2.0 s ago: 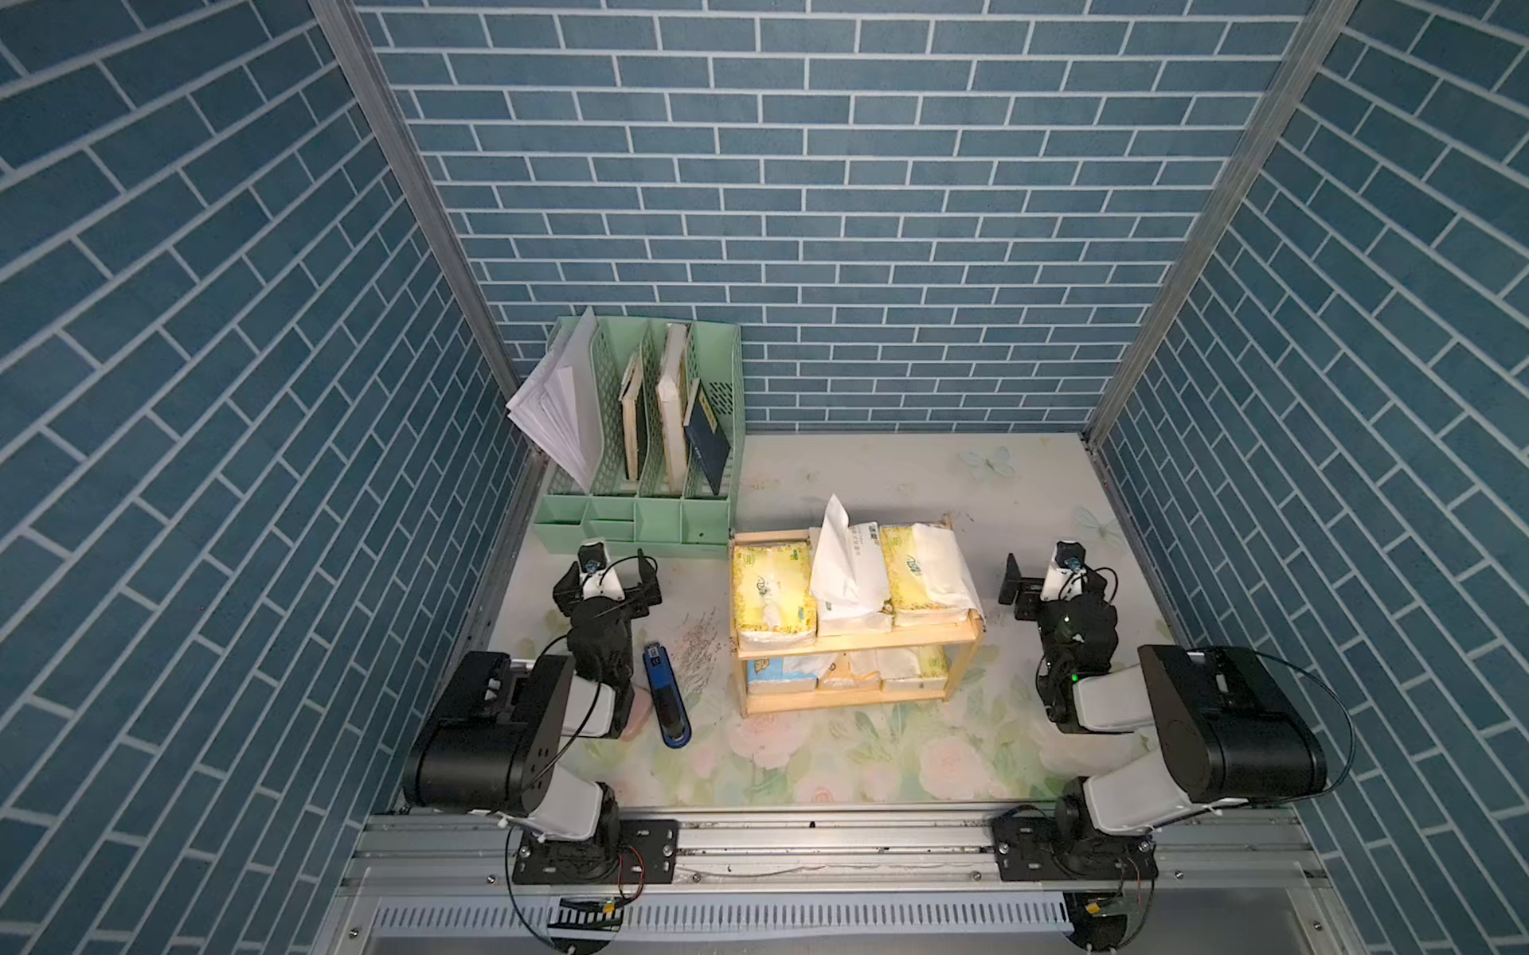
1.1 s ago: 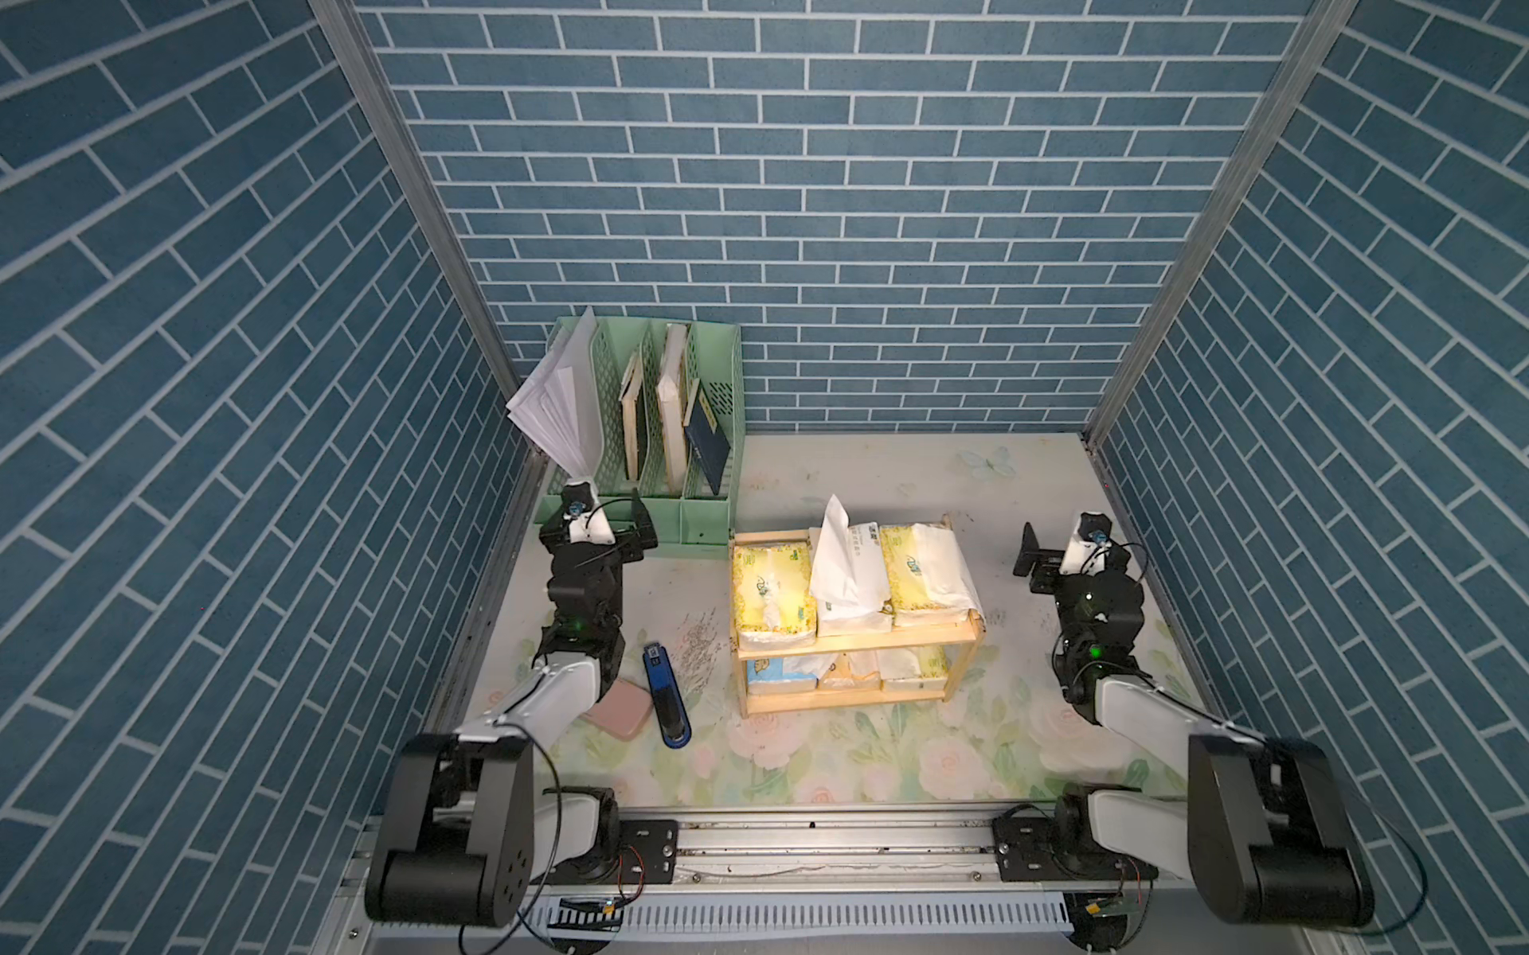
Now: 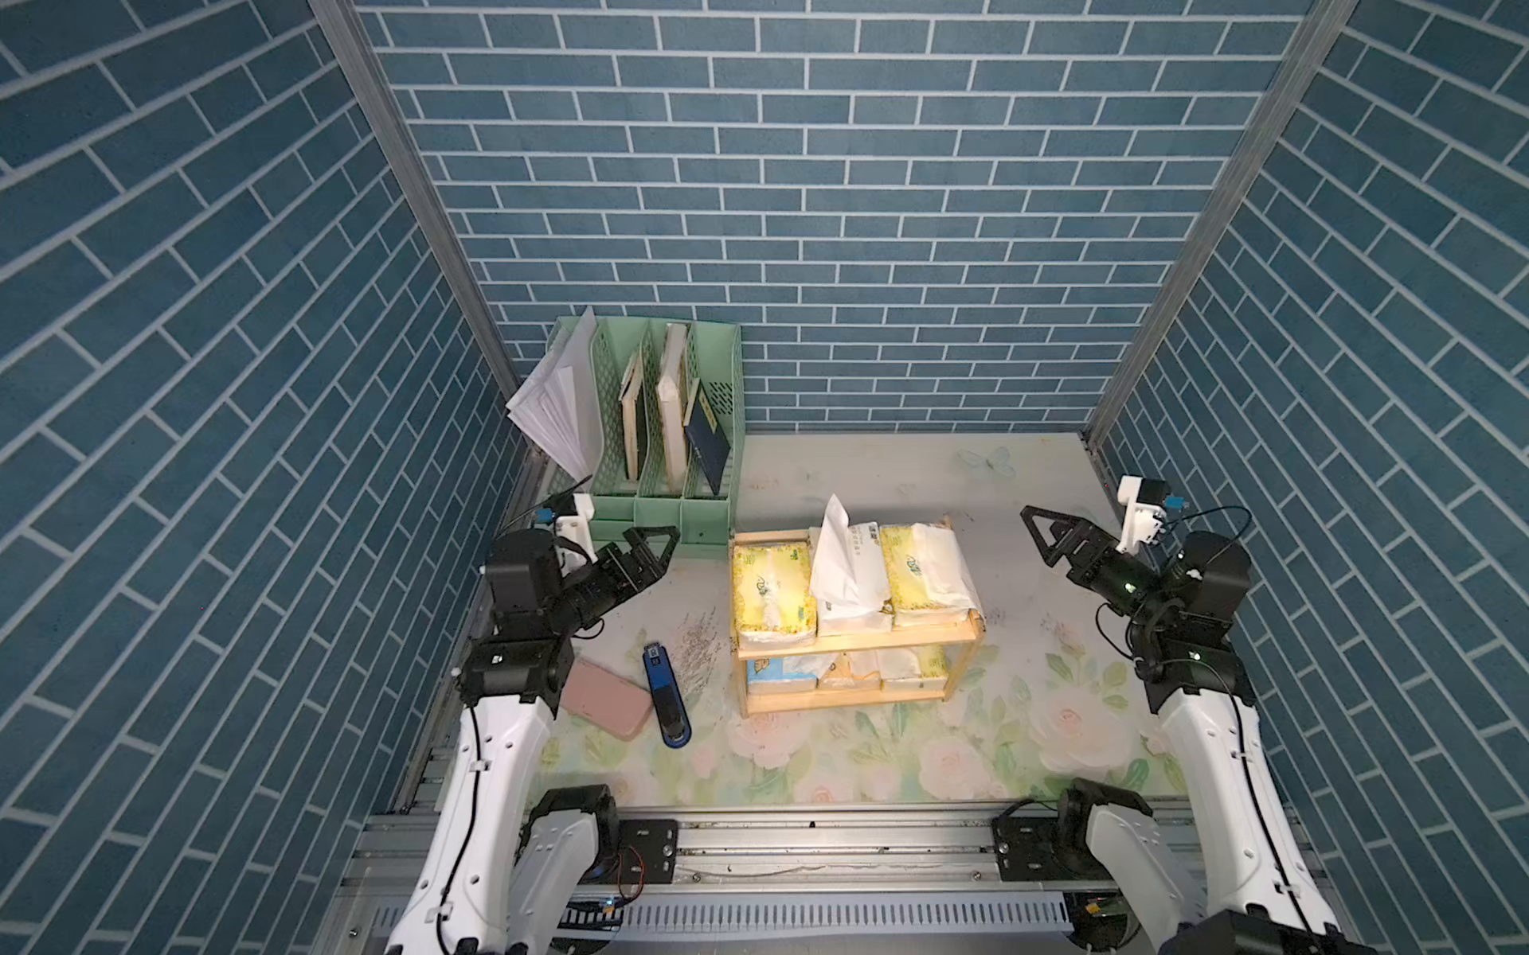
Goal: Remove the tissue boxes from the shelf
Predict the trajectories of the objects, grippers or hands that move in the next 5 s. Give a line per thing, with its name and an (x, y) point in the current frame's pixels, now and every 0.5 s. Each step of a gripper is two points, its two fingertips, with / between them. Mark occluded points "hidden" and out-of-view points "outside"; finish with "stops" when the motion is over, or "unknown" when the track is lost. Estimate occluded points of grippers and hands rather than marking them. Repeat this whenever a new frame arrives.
wooden two-tier shelf: (853, 618) (853, 618) (855, 618) (857, 618) (861, 612) (865, 582) (868, 529) (869, 515) stops
yellow floral tissue pack: (774, 592) (774, 592) (777, 591) (780, 590) (785, 584) (791, 548) (801, 493) (802, 477) stops
white tissue pack with protruding tissue: (851, 575) (851, 575) (852, 574) (854, 574) (858, 568) (861, 537) (865, 484) (867, 467) stops
yellow pack with white tissue: (925, 573) (925, 573) (926, 573) (928, 573) (932, 569) (934, 539) (932, 484) (933, 471) stops
blue tissue pack: (784, 657) (784, 657) (785, 656) (785, 655) (790, 649) (797, 617) (803, 563) (806, 548) stops
orange tissue pack: (848, 657) (848, 657) (849, 656) (850, 655) (854, 650) (858, 623) (860, 570) (862, 555) stops
pale yellow tissue pack: (910, 652) (910, 652) (911, 652) (912, 652) (914, 648) (919, 622) (917, 568) (917, 554) stops
robot's left gripper: (641, 556)/(677, 532) (692, 582)/(707, 565) (722, 589)/(734, 576) (731, 585)/(740, 576) (744, 574)/(750, 568) (756, 542)/(762, 535) (768, 478)/(775, 472) (750, 460)/(766, 448) (690, 447)/(721, 431) (740, 455)/(770, 446) (761, 461)/(778, 456)
robot's right gripper: (1025, 510)/(1052, 525) (965, 549)/(976, 560) (966, 559)/(976, 572) (966, 562)/(976, 574) (957, 566)/(963, 574) (954, 539)/(960, 549) (949, 475)/(956, 486) (963, 452)/(972, 466) (1010, 436)/(1026, 451) (1046, 473)/(1078, 483) (1058, 481)/(1097, 492)

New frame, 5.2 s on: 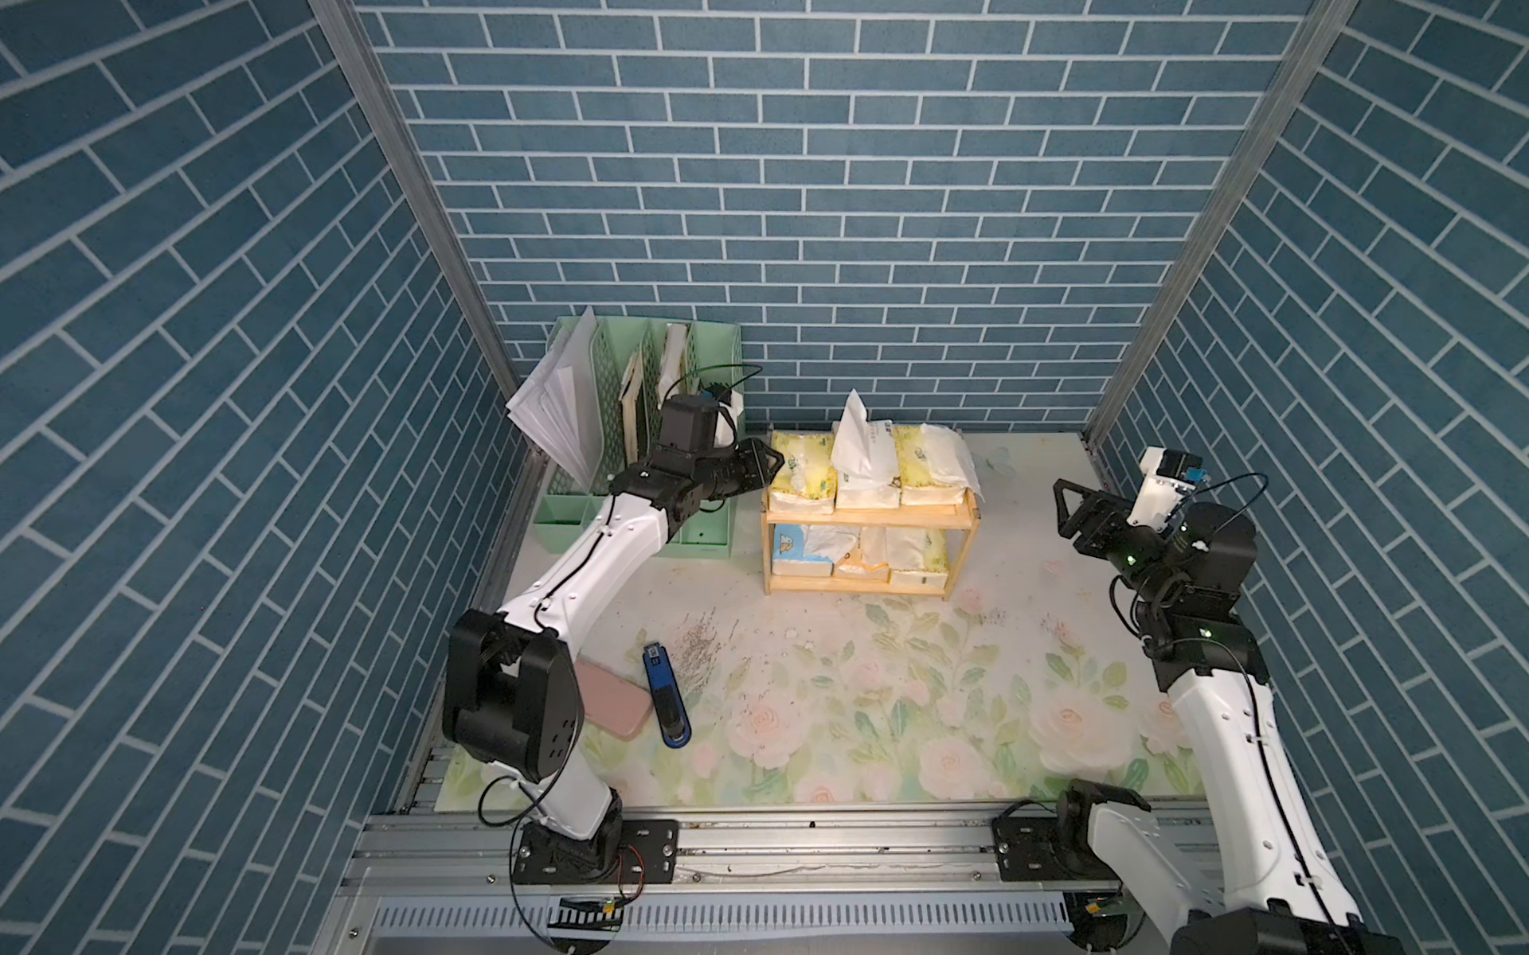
yellow floral tissue pack: (803, 470) (801, 468) (796, 461) (775, 516) (755, 594) (755, 616) (753, 629) stops
robot's left gripper: (769, 462)/(783, 458) (776, 461)/(779, 460) (770, 443)/(773, 443) (737, 498)/(740, 498) (729, 581)/(732, 581) (731, 603)/(733, 602) (735, 613)/(737, 613) (717, 624)/(733, 620) (685, 566)/(732, 555) (716, 487)/(761, 470) (754, 468)/(789, 449)

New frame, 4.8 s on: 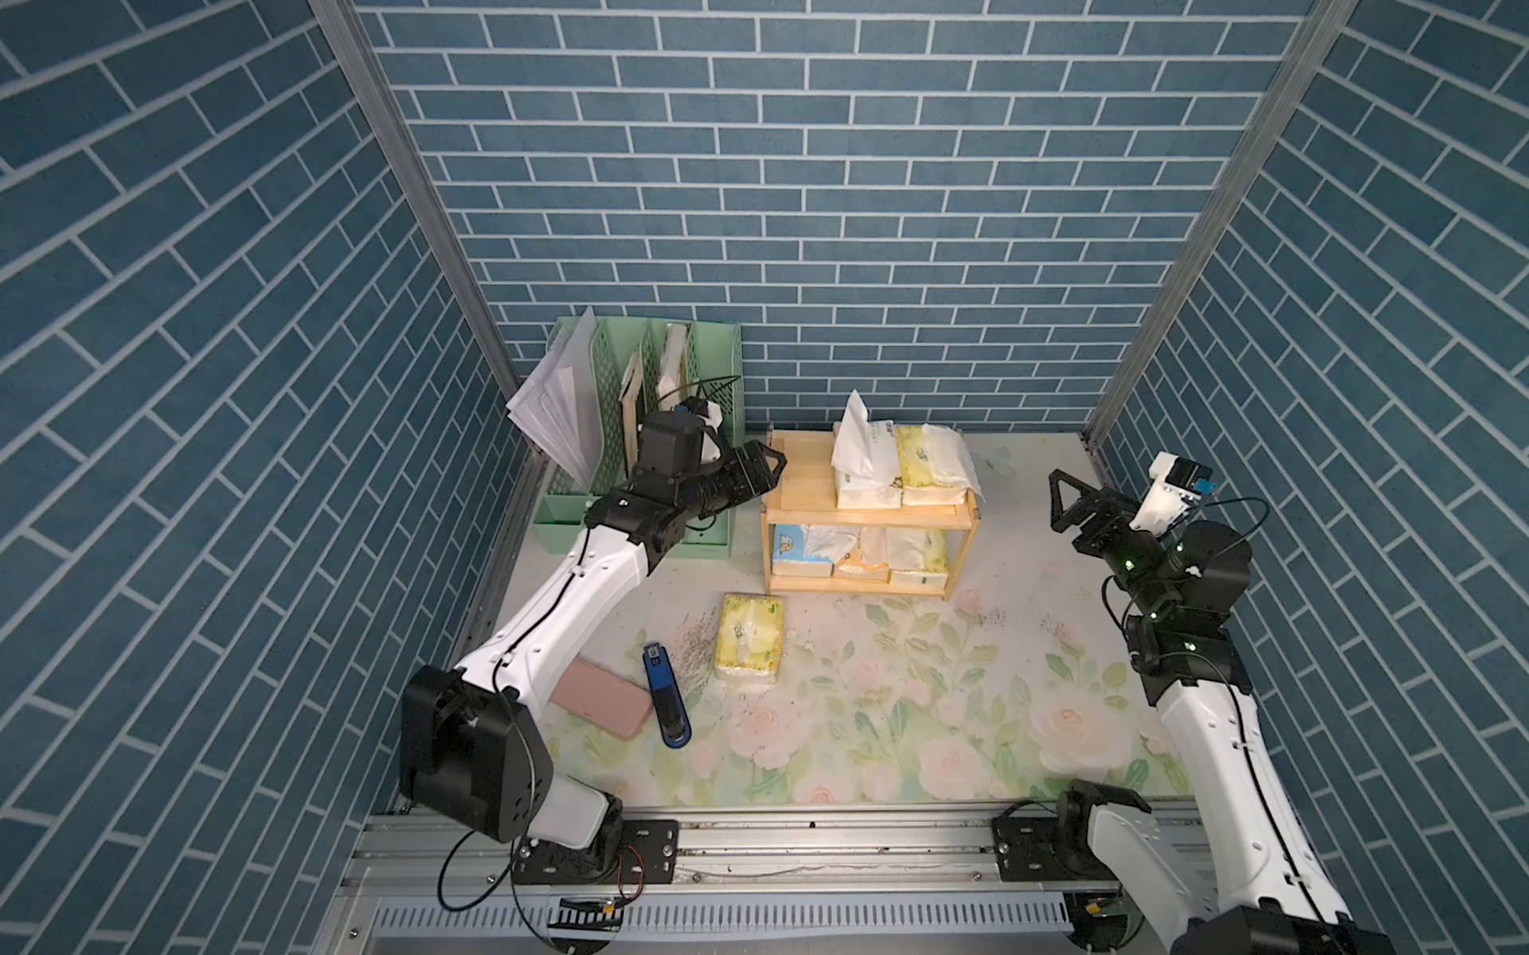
white tissue pack with protruding tissue: (867, 461) (867, 461) (867, 461) (867, 461) (865, 461) (854, 462) (843, 463) (832, 506) (839, 578) (841, 614) (838, 630)
robot's left gripper: (746, 477)/(784, 458) (772, 463)/(799, 447) (807, 455)/(830, 441) (832, 459)/(852, 449) (842, 456)/(843, 456) (846, 451)/(848, 450) (829, 433)/(831, 432) (806, 496)/(808, 496) (809, 561)/(811, 561) (824, 605)/(826, 604) (824, 617)/(825, 616)

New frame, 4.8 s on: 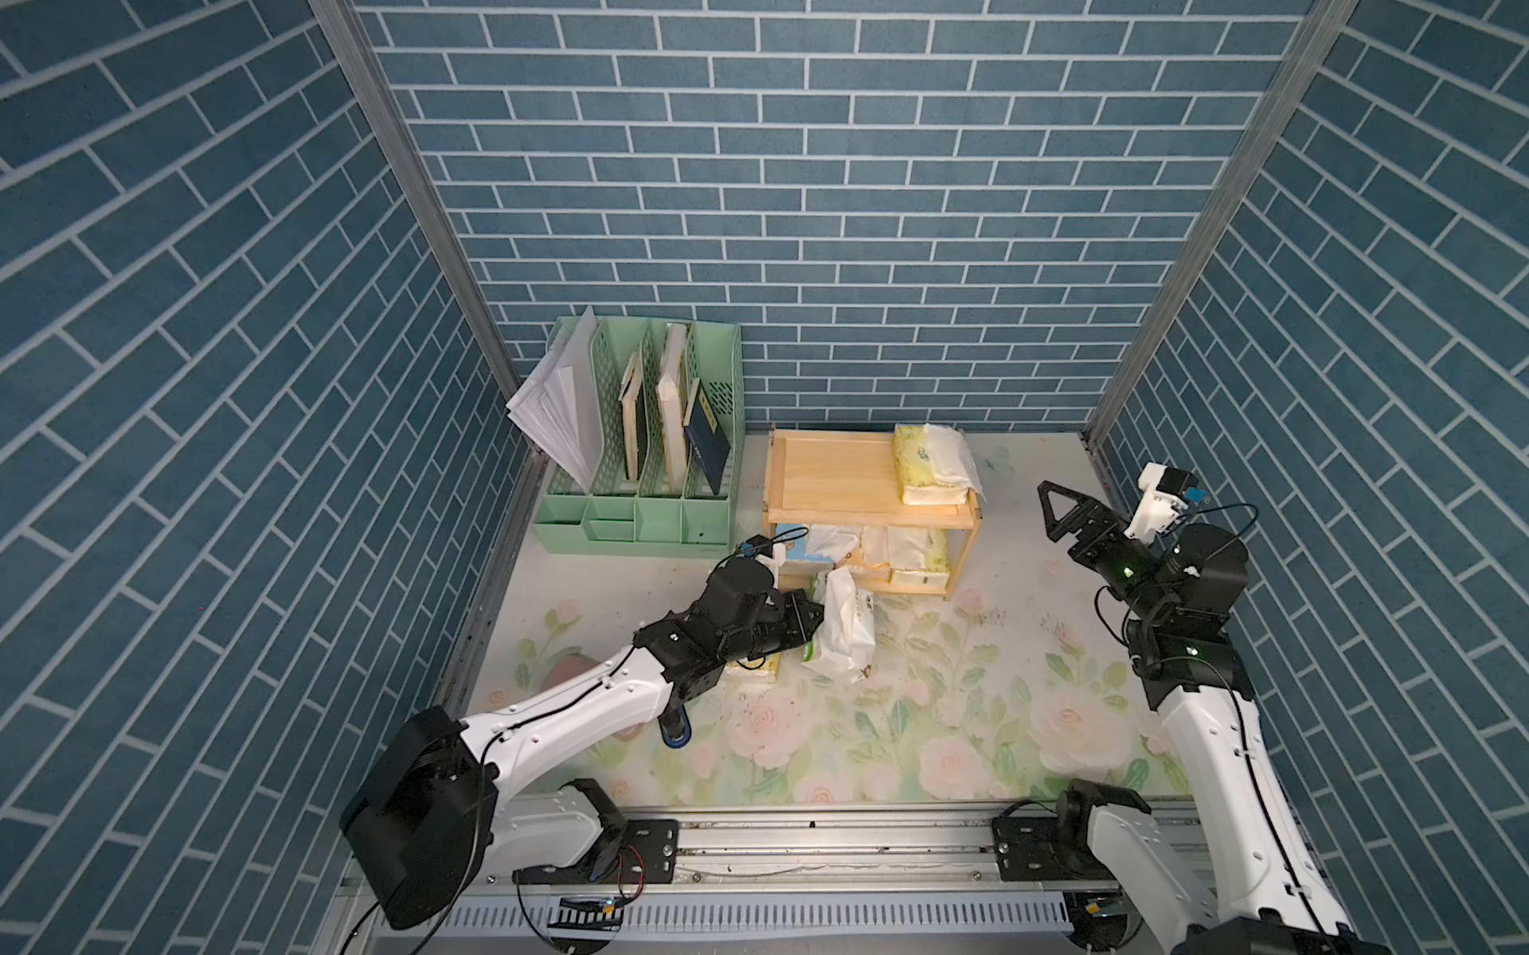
robot's left gripper: (824, 612)/(826, 612) (819, 624)/(820, 624) (802, 635)/(810, 633) (766, 621)/(806, 612) (725, 591)/(785, 580) (734, 499)/(795, 490) (814, 463)/(860, 450) (860, 456)/(897, 440) (889, 460)/(917, 447) (903, 460)/(917, 454) (906, 460)/(911, 458)

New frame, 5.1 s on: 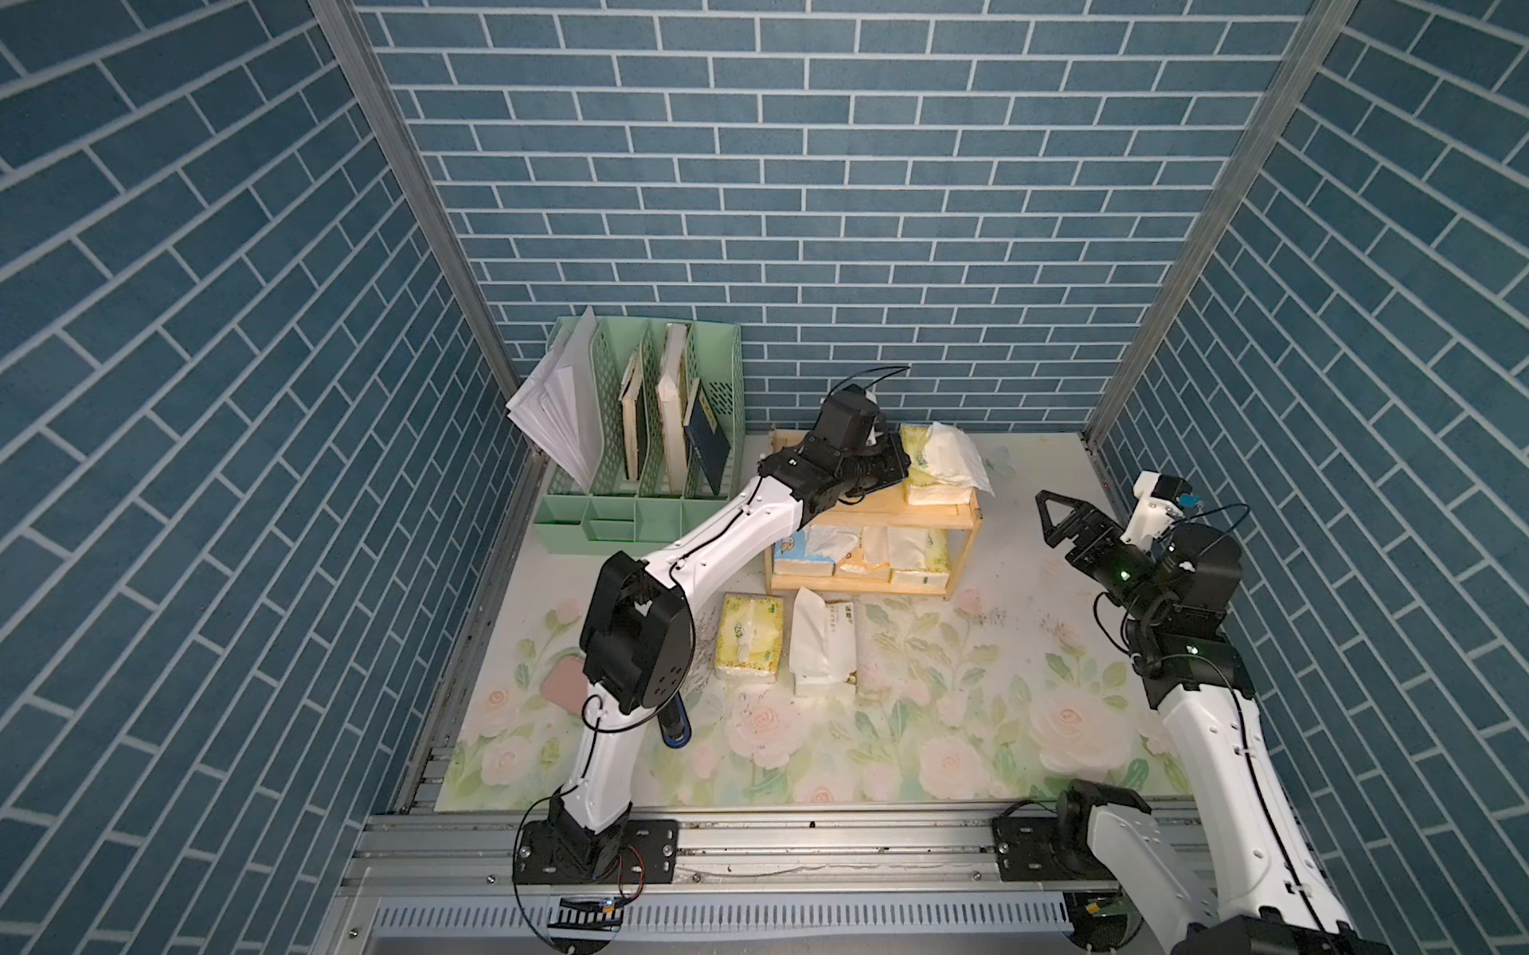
yellow pack with white tissue: (944, 463) (919, 461) (905, 516) (915, 603) (916, 641) (918, 652) stops
robot's left gripper: (907, 460)/(909, 459) (895, 450)/(896, 450) (871, 513)/(873, 512) (893, 600)/(895, 600) (900, 622)/(902, 621) (898, 641)/(899, 641) (893, 636)/(895, 635) (876, 638)/(897, 633) (815, 601)/(865, 589) (717, 567)/(769, 545) (727, 556)/(777, 538)
robot's right gripper: (1041, 494)/(1078, 520) (1041, 494)/(1078, 520) (1044, 488)/(1080, 512) (1044, 488)/(1078, 510) (1044, 491)/(1078, 512) (1043, 497)/(1078, 518) (1042, 501)/(1079, 522) (1034, 517)/(1076, 538) (1013, 551)/(1053, 570) (962, 576)/(996, 594) (956, 551)/(989, 570)

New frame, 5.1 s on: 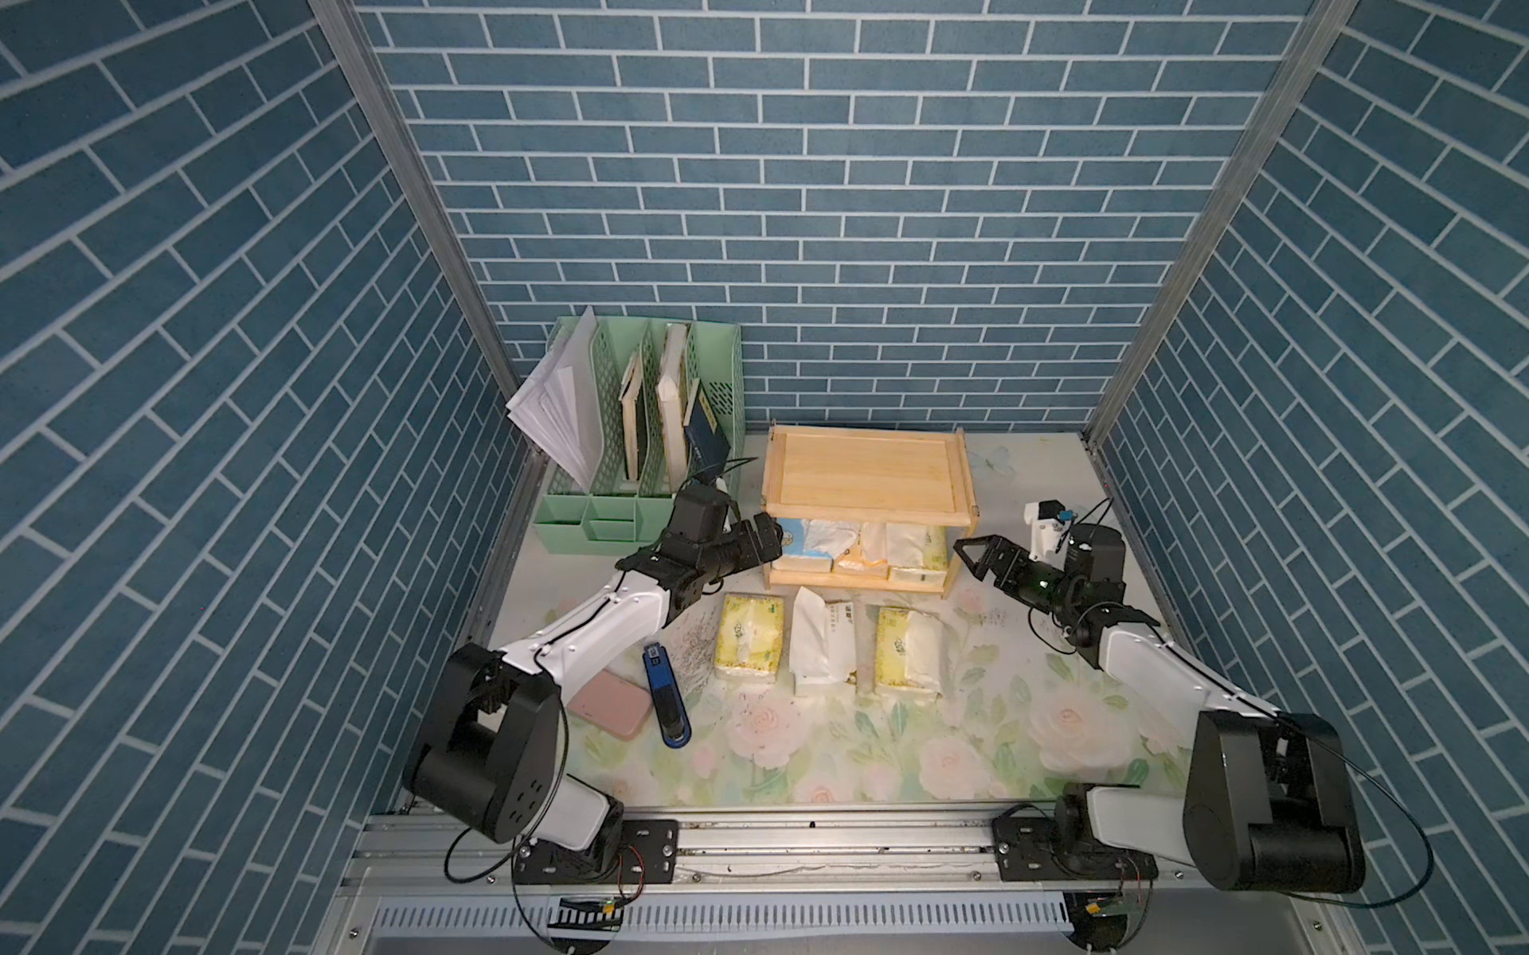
robot's left gripper: (730, 547)/(780, 530) (736, 536)/(785, 519) (703, 536)/(754, 519) (660, 563)/(705, 533) (636, 584)/(679, 550) (634, 593)/(676, 558) (634, 596)/(677, 560) (633, 597)/(676, 561) (631, 600)/(675, 564) (628, 602)/(673, 567) (616, 580)/(665, 548)
robot's right gripper: (955, 544)/(989, 563) (953, 518)/(987, 537) (924, 562)/(968, 551) (840, 589)/(863, 537) (829, 579)/(827, 538) (807, 559)/(803, 522) (802, 560)/(798, 531) (802, 549)/(801, 541) (808, 549)/(808, 545) (820, 548)/(820, 544) (792, 606)/(792, 601)

